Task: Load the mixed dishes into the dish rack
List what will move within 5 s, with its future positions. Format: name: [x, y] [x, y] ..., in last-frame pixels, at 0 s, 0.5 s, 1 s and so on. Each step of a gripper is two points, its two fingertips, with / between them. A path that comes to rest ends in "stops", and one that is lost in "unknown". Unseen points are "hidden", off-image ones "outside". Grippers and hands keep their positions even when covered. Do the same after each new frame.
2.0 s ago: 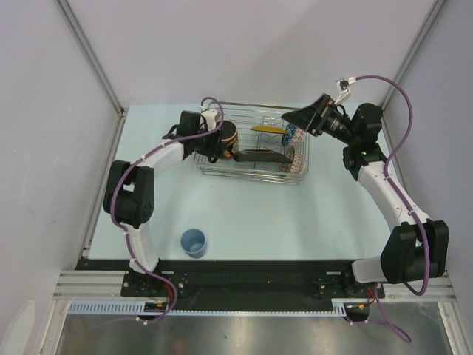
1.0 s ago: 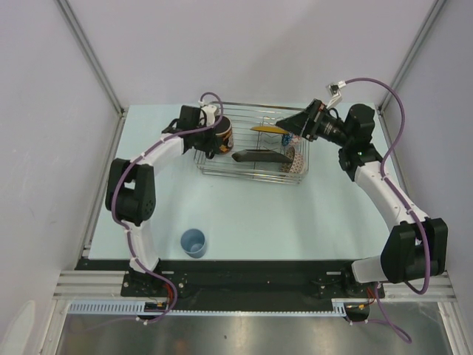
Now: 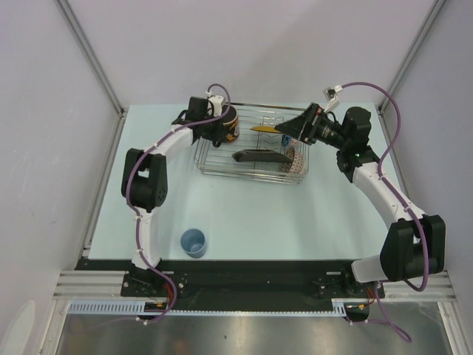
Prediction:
light blue plastic cup: [194, 243] [194, 243] [194, 243] [194, 243] [194, 243] [199, 240] [215, 209] [233, 147] [228, 141] [222, 140] [221, 132]
robot's left gripper: [219, 135]/[223, 136] [210, 120]/[230, 126] [180, 129]/[203, 135] [170, 157]/[193, 163] [167, 153]/[190, 159] [165, 151]/[188, 156] [170, 142]/[192, 145] [207, 136]/[209, 134] [218, 143]/[215, 143] [223, 146]/[220, 147] [222, 140]/[221, 142]
robot's right gripper: [276, 127]/[285, 130] [273, 133]/[284, 136] [226, 192]/[244, 177] [207, 224]/[222, 206] [196, 235]/[208, 217] [205, 235]/[206, 233] [226, 199]/[226, 199] [240, 146]/[240, 146] [236, 141]/[236, 141] [225, 142]/[225, 142] [227, 144]/[234, 147]

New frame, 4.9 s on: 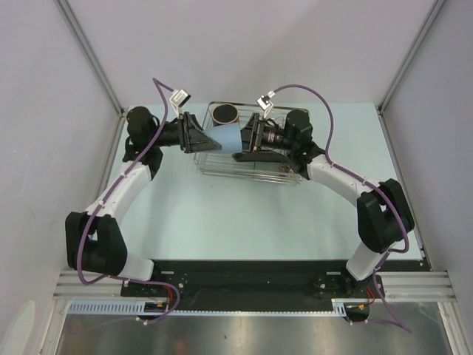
light blue plastic cup: [222, 139] [217, 108] [220, 141] [220, 146] [217, 151] [216, 154] stops
robot's left gripper: [223, 145]/[221, 145] [208, 113]/[220, 116] [209, 143]/[223, 149] [207, 145]/[220, 154] [206, 149]/[218, 159] [204, 151]/[215, 162] [206, 148]/[221, 164] [206, 137]/[221, 154] [199, 136]/[215, 155] [194, 141]/[209, 159] [195, 135]/[211, 154]
robot's right gripper: [223, 143]/[227, 145] [274, 142]/[287, 144] [288, 156]/[302, 157] [289, 155]/[304, 157] [288, 160]/[302, 163] [287, 162]/[301, 165] [287, 163]/[301, 166] [286, 164]/[299, 166] stops

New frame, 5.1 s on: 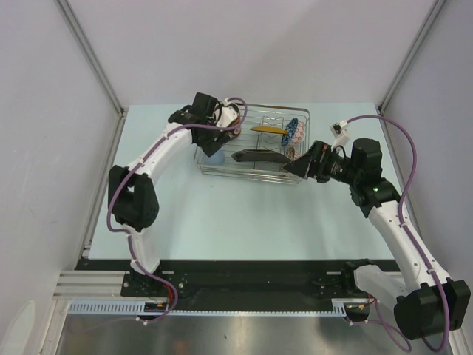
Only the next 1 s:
robot's left gripper: [195, 132]/[211, 150] [197, 120]/[214, 138] [195, 116]/[213, 134]

